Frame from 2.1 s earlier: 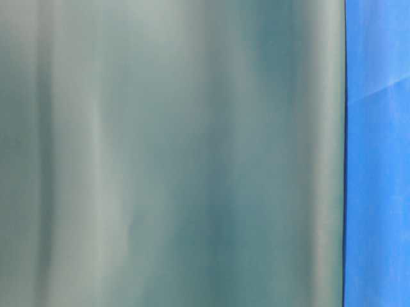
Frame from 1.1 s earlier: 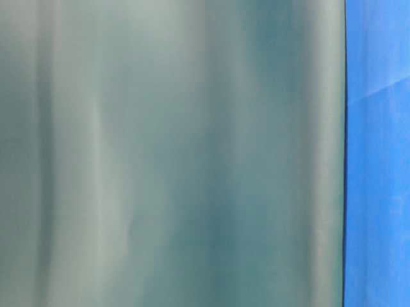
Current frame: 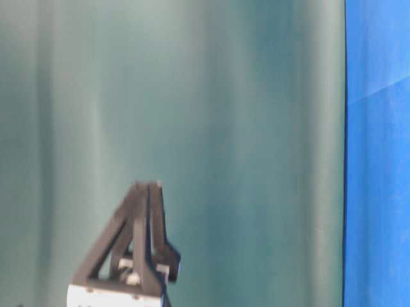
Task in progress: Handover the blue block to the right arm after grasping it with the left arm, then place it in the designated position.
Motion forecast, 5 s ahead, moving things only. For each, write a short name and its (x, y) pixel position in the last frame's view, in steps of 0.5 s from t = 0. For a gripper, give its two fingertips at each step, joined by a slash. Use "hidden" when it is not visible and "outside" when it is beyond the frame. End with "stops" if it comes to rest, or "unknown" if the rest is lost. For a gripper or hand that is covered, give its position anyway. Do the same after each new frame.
left gripper: (141, 183)/(155, 183) (162, 148)/(172, 155) (222, 151)/(222, 153) (254, 169)/(252, 169) (260, 175)/(258, 174) (260, 175)/(258, 174) (260, 175)/(258, 174) (267, 173)/(264, 172) (312, 166)/(303, 168) (372, 164)/(352, 169) outside

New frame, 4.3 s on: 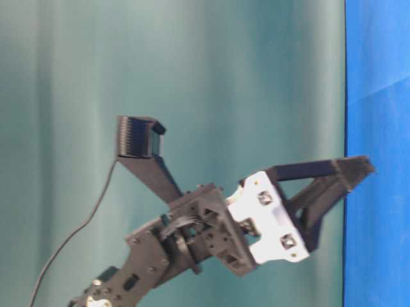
blue block: hidden hidden hidden hidden hidden hidden (254, 184) (236, 186) (214, 189) (208, 189) (207, 190)
left gripper: (372, 164)/(352, 169) outside outside outside outside outside (273, 180)/(269, 185) (255, 181)/(252, 187) (232, 184)/(230, 189) (226, 184)/(224, 190) (225, 185)/(223, 190)

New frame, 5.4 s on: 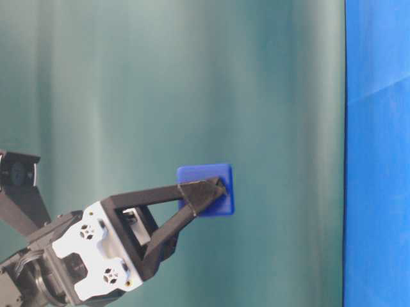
blue block: (206, 191) (185, 200) (142, 220) (132, 225) (130, 226) stops
left gripper: (224, 185)/(222, 191) (200, 191)/(201, 199) (148, 210)/(161, 215) (134, 215)/(151, 219) (133, 216)/(150, 219) (131, 216)/(148, 219) stops
right gripper: outside outside outside outside outside outside (84, 1)/(87, 0) (85, 1)/(88, 1) (87, 3)/(91, 2) (89, 5)/(109, 0) (87, 58)/(147, 40)

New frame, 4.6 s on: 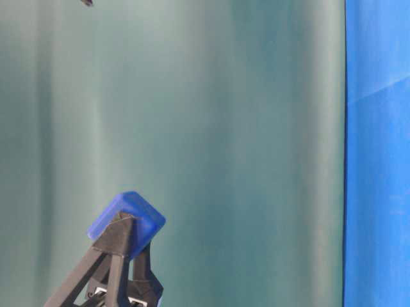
blue block: (127, 225) (127, 225) (127, 225) (124, 225) (120, 226) (117, 226) (116, 225) (122, 203) (115, 119) (110, 86) (120, 79)
left gripper: (129, 216)/(147, 219) (129, 216)/(147, 219) (129, 216)/(147, 219) (126, 216)/(145, 219) (123, 216)/(142, 219) (121, 217)/(141, 219) (119, 218)/(142, 217) (107, 222)/(136, 215) (104, 242)/(133, 228) (101, 251)/(130, 235) (101, 251)/(130, 235)
right gripper: (90, 6)/(112, 0) (87, 68)/(153, 48) (86, 176)/(156, 155) (86, 215)/(157, 196) (87, 234)/(158, 218) (88, 250)/(159, 236) (88, 249)/(158, 235) (95, 223)/(165, 209) (97, 149)/(157, 126) (92, 115)/(148, 93) (100, 95)/(143, 86)

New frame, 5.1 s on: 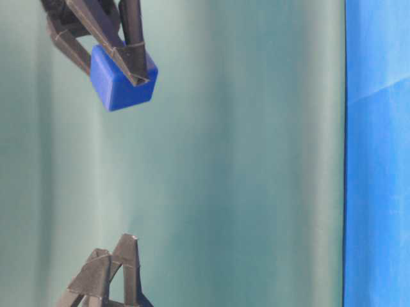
blue block: (124, 76) (120, 67) (122, 66) (124, 65) (128, 63) (147, 53) (189, 37) (237, 62) (313, 111) (386, 164) hidden
right gripper: (102, 86)/(140, 83) (113, 72)/(126, 79) (114, 71)/(129, 79) (116, 70)/(131, 79) (120, 68)/(137, 76) (136, 58)/(158, 64) (174, 43)/(207, 44) (221, 69)/(259, 68) (296, 117)/(339, 117) (376, 171)/(409, 177) (409, 202)/(409, 210)

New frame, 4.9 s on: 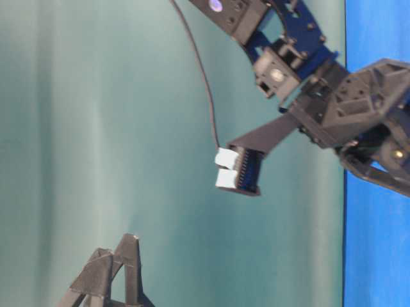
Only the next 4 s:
right gripper: (409, 201)/(409, 208) (409, 208)/(409, 218) (409, 207)/(409, 223) (379, 190)/(391, 202) (285, 137)/(297, 142) (218, 93)/(223, 93) (191, 73)/(195, 69) (167, 71)/(164, 60) (156, 68)/(148, 54)

